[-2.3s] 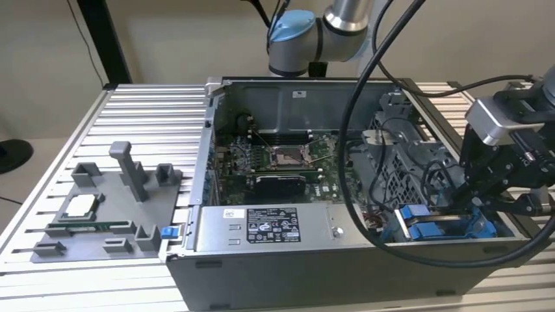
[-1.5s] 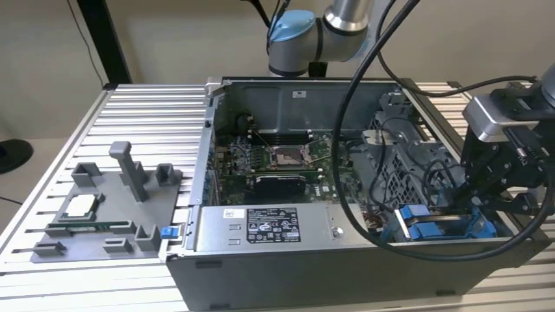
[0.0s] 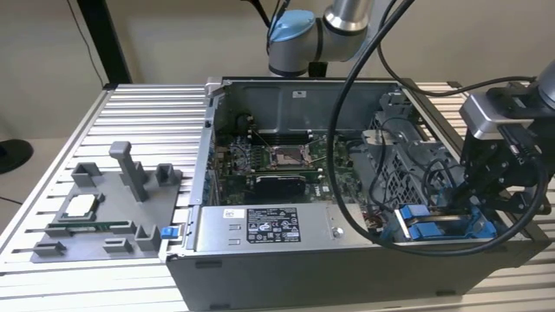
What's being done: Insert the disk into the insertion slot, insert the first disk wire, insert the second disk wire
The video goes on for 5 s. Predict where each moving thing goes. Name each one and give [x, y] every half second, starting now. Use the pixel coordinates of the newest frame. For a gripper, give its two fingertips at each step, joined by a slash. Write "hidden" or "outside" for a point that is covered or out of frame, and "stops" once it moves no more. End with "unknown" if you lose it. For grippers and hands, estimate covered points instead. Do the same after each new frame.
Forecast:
gripper: [460, 199]/[460, 199] [460, 199]/[460, 199] [460, 200]/[460, 200] [461, 200]/[461, 200] [460, 200]/[460, 200] [459, 201]/[459, 201] [458, 202]/[458, 202] [454, 167]/[483, 221] [461, 156]/[493, 211] [468, 153]/[501, 208] [475, 153]/[510, 208]

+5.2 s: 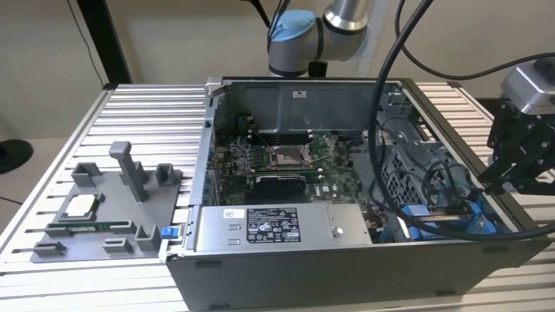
gripper: [478, 153]/[513, 208] [481, 153]/[516, 208] [479, 153]/[513, 208] [479, 155]/[512, 210] [478, 156]/[510, 212] [477, 157]/[508, 213] [474, 157]/[503, 213] [472, 154]/[498, 211] stops

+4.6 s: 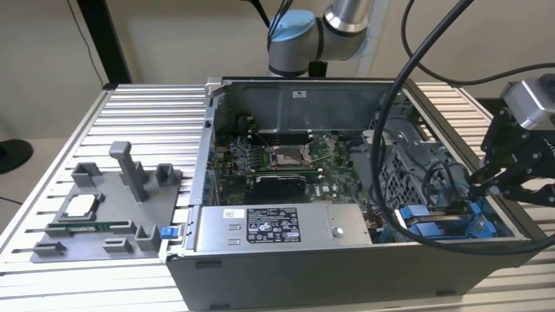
thin disk data cable: [454, 177] [454, 177] [454, 176] [454, 176] [454, 176] [456, 172] [451, 168] [445, 165] [436, 165] stops
gripper: [471, 154]/[497, 211] [470, 155]/[495, 211] [470, 155]/[495, 211] [470, 155]/[495, 211] [475, 186]/[475, 186] [477, 181]/[477, 181] [474, 174]/[474, 174] [459, 175]/[459, 175] [444, 176]/[444, 176] [437, 177]/[437, 177] [445, 180]/[445, 180]

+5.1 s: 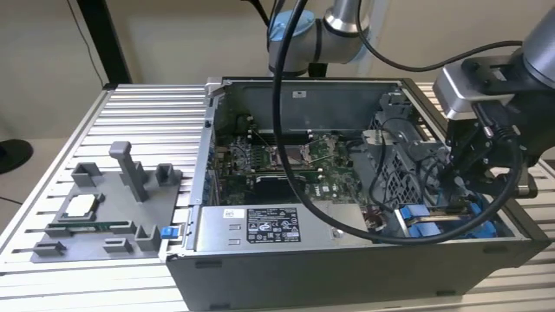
thin disk data cable: [434, 168] [435, 170] [436, 172] [436, 174] [435, 177] stops
gripper: [447, 180]/[447, 180] [450, 187]/[450, 187] [452, 188]/[452, 188] [449, 187]/[449, 187] [447, 191]/[447, 191] [447, 194]/[447, 194] [446, 196]/[446, 196] stops

